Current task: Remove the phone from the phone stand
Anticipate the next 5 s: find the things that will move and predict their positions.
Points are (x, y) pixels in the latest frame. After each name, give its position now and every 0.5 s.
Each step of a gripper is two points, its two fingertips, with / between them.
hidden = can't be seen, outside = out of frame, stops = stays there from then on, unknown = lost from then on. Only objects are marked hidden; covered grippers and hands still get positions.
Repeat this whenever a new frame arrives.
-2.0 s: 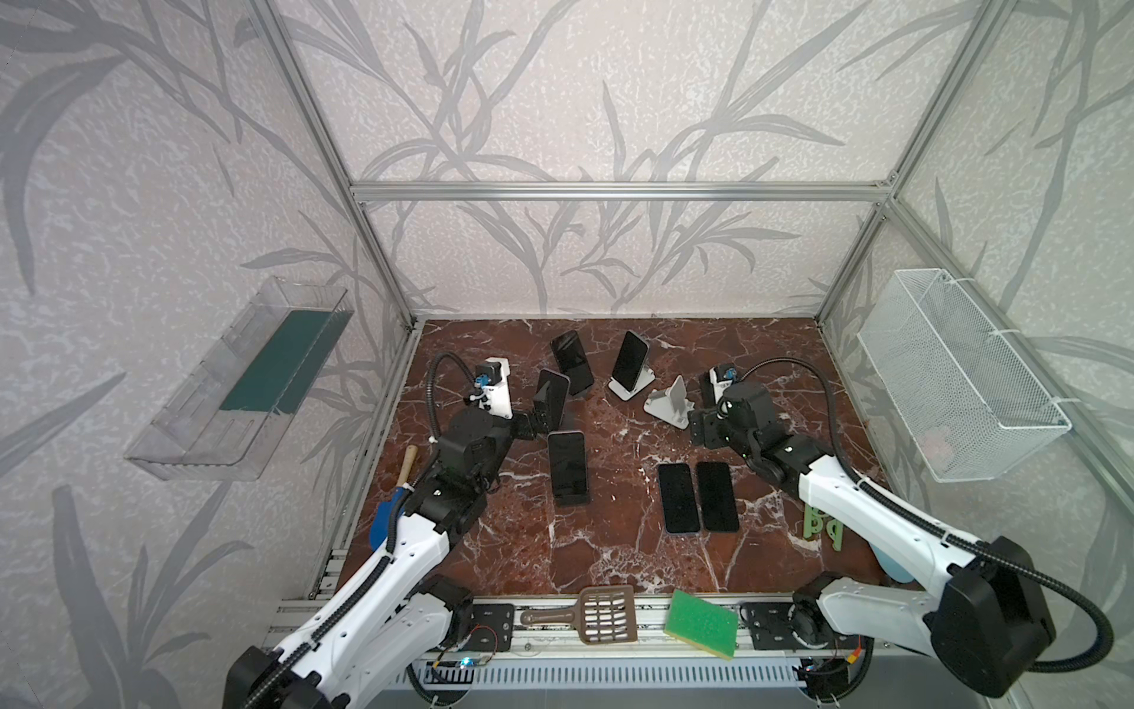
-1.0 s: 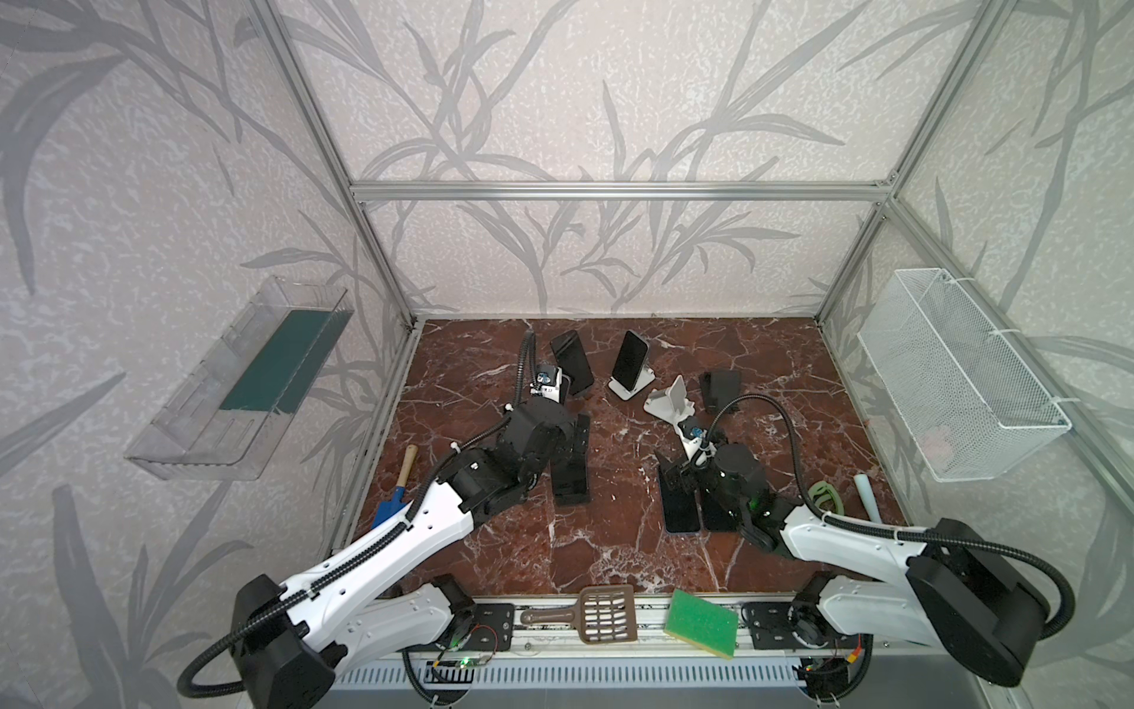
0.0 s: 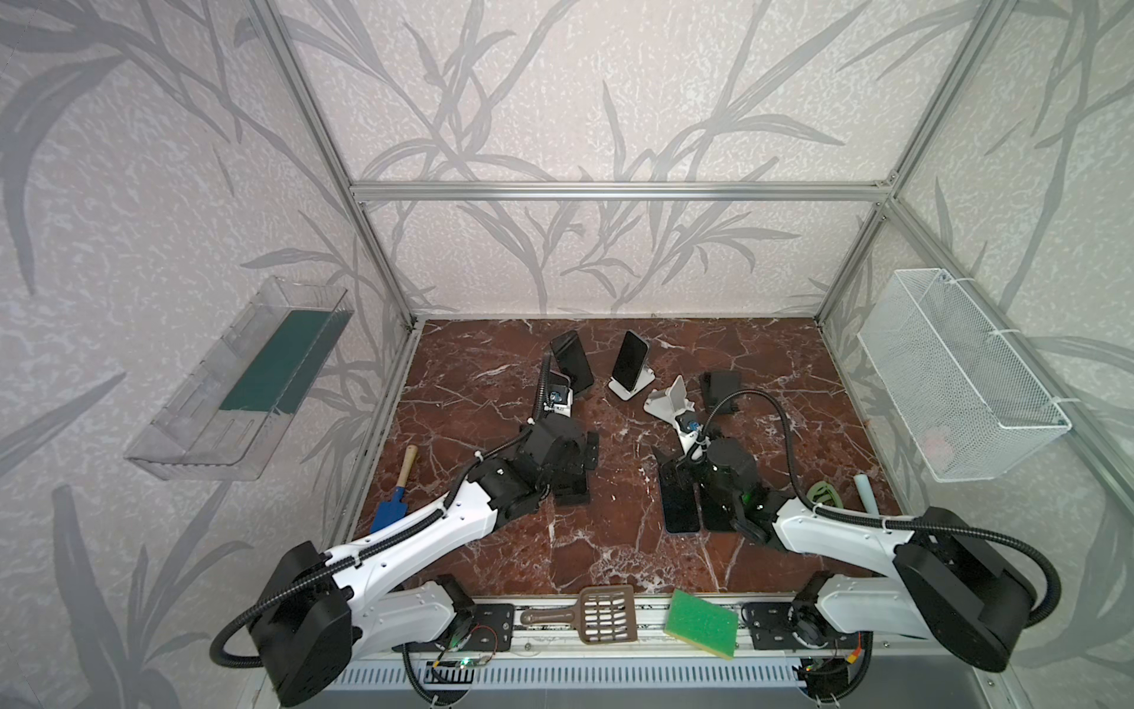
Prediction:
black smartphone: (567, 468) (567, 468) (567, 468) (567, 468) (567, 468) (573, 484) (582, 523) (588, 546) stops
left gripper: (556, 436)/(595, 438) (553, 441)/(592, 443) (552, 445)/(591, 446) (550, 447)/(589, 448) (549, 446)/(588, 448) (548, 445)/(585, 445) (546, 444)/(581, 445) (536, 444)/(569, 445) (516, 447)/(545, 445) (505, 449)/(532, 446) (499, 451)/(527, 447)
right gripper: (657, 459)/(673, 450) (657, 459)/(673, 450) (657, 459)/(673, 450) (658, 459)/(674, 450) (659, 459)/(675, 450) (660, 459)/(675, 450) (660, 459)/(676, 450) (649, 472)/(659, 461) (618, 505)/(613, 486) (598, 530)/(585, 509) (584, 551)/(567, 530)

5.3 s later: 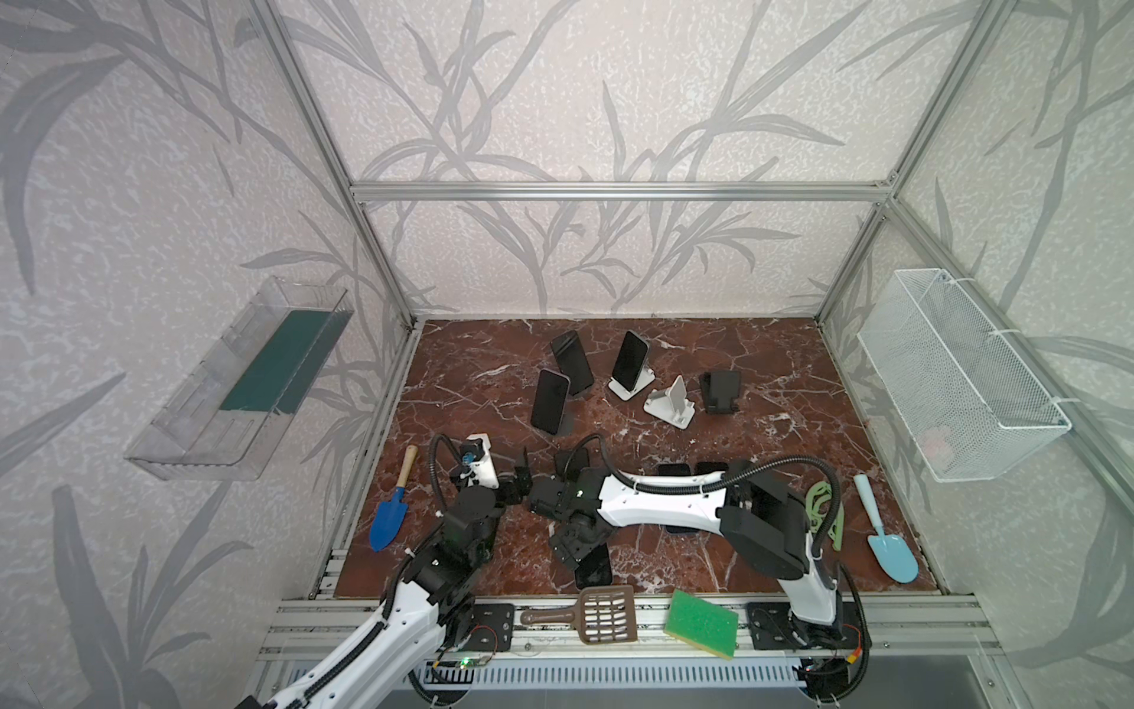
black smartphone: (590, 548) (608, 531) (625, 515) (634, 506) (637, 503) stops
right gripper: (576, 564)/(556, 542) (591, 539)/(592, 523) (605, 513)/(627, 504) (612, 499)/(634, 488) (613, 492)/(622, 473) (615, 485)/(610, 458) (555, 489)/(547, 459) (558, 489)/(551, 461) (593, 458)/(581, 439) (579, 460)/(565, 446) (578, 459)/(565, 445)

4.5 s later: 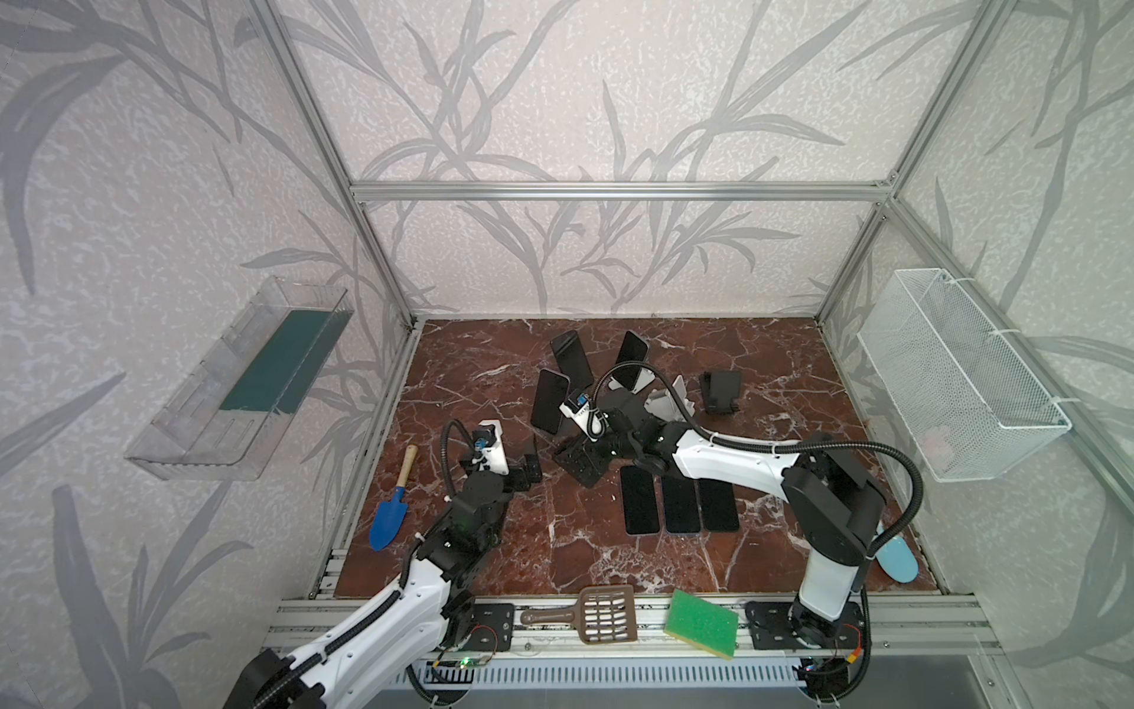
black phone stand: (581, 459) (581, 459) (583, 458) (622, 416) (721, 376) (766, 368) (765, 377) (758, 381) stops
left gripper: (507, 440)/(535, 438) (508, 441)/(537, 438) (515, 433)/(542, 430) (536, 413)/(562, 413) (543, 408)/(572, 409) (546, 405)/(577, 407) (547, 402)/(579, 404) (549, 398)/(580, 400) (557, 390)/(586, 392) (584, 366)/(608, 369) (611, 342)/(630, 346)
right gripper: (578, 461)/(563, 447) (578, 459)/(565, 445) (583, 456)/(571, 442) (620, 416)/(608, 400) (719, 378)/(716, 358) (765, 369)/(765, 349) (764, 376)/(764, 357) (757, 380)/(757, 362) (746, 387)/(747, 370) (720, 409)/(729, 396) (694, 431)/(710, 422)

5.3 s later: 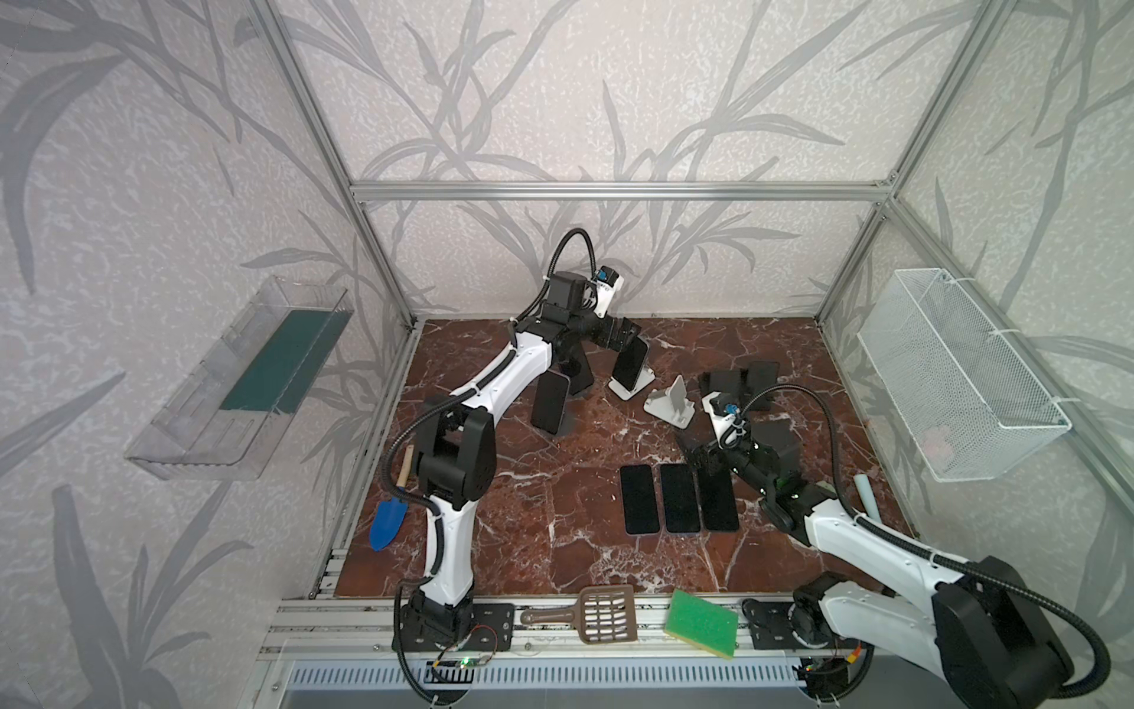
left gripper: (626, 330)/(641, 333) (628, 334)/(649, 342) (629, 337)/(654, 348) (627, 339)/(652, 349) (626, 340)/(651, 351) (624, 341)/(648, 351) (624, 342)/(647, 351) (624, 342)/(647, 351) (624, 342)/(647, 351) (626, 337)/(649, 346) (621, 354)/(645, 362)

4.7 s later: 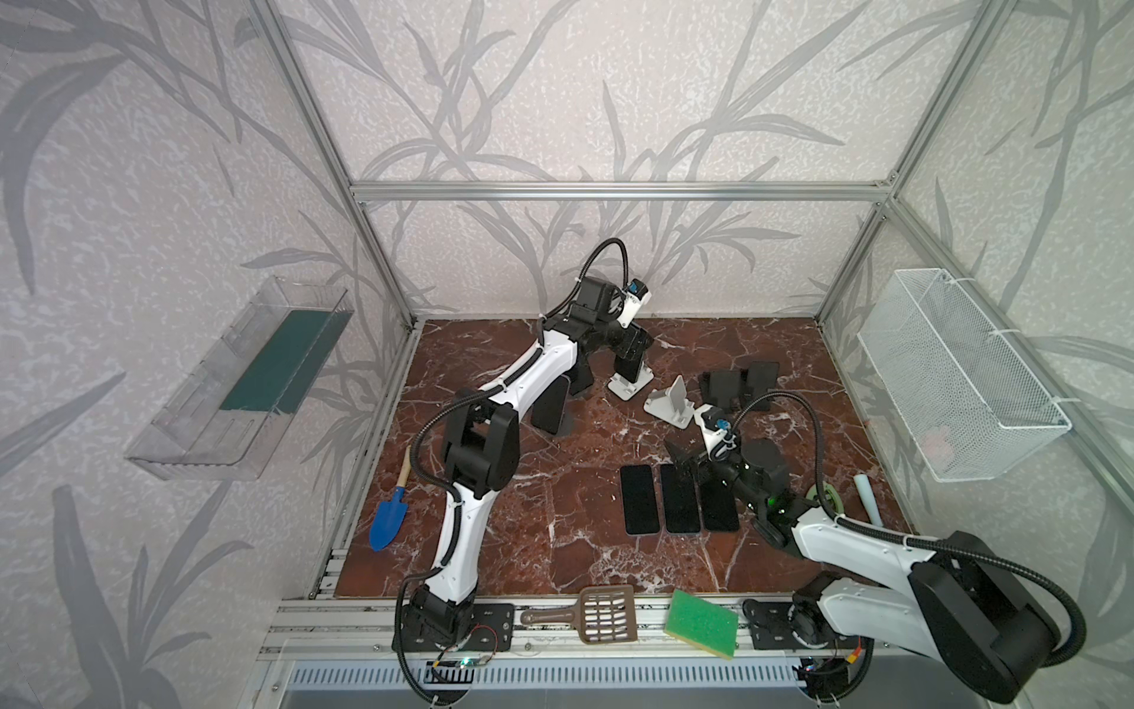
black smartphone: (633, 353) (623, 386) (611, 423) (599, 445) (592, 457) (597, 468) (593, 482) (588, 496) stops
left gripper: (627, 333)/(650, 342) (616, 368)/(641, 375) (602, 404)/(630, 411) (590, 425)/(619, 431) (583, 436)/(613, 441) (585, 447)/(615, 452) (581, 460)/(612, 465) (578, 473)/(610, 479) stops

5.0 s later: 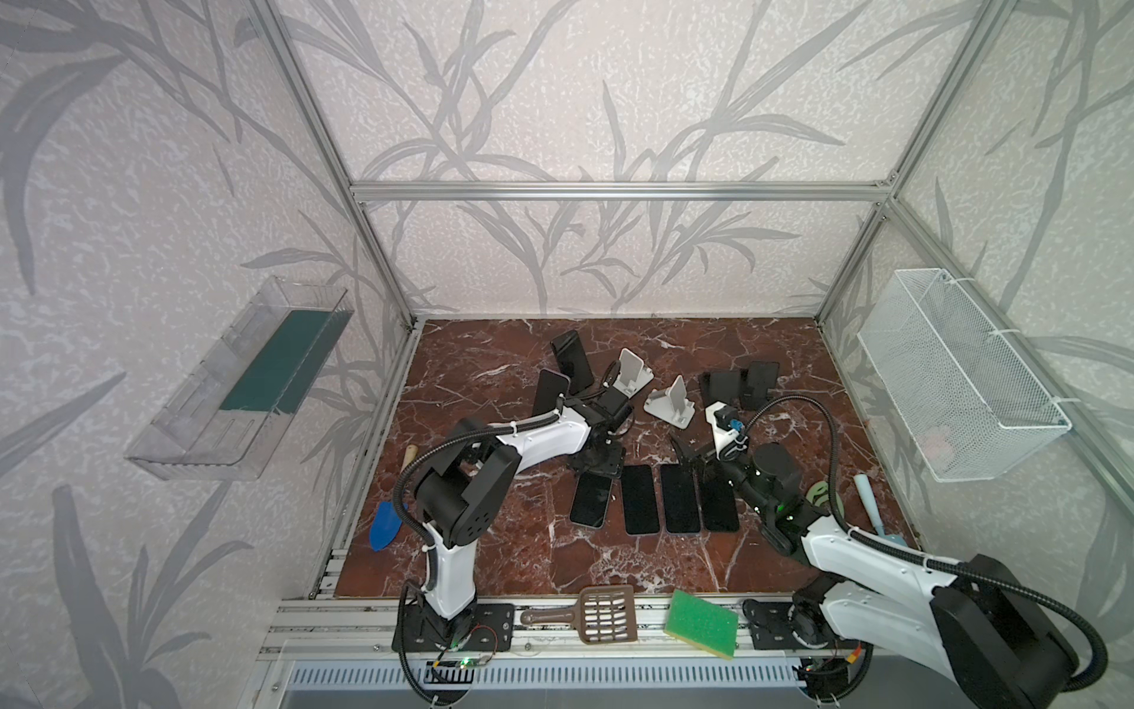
left gripper: (579, 470)/(613, 475) (581, 464)/(618, 468) (577, 461)/(621, 464) (574, 459)/(623, 461) (574, 458)/(624, 459) (574, 457)/(624, 459) (590, 409)/(624, 415) (560, 416)/(584, 424) (540, 410)/(559, 421) (542, 401)/(563, 411) (546, 401)/(569, 409)
right gripper: (673, 443)/(695, 436) (673, 443)/(695, 436) (673, 443)/(695, 436) (673, 443)/(695, 436) (673, 443)/(695, 436) (673, 443)/(695, 436) (672, 443)/(693, 436) (658, 448)/(679, 442) (648, 448)/(671, 443) stops

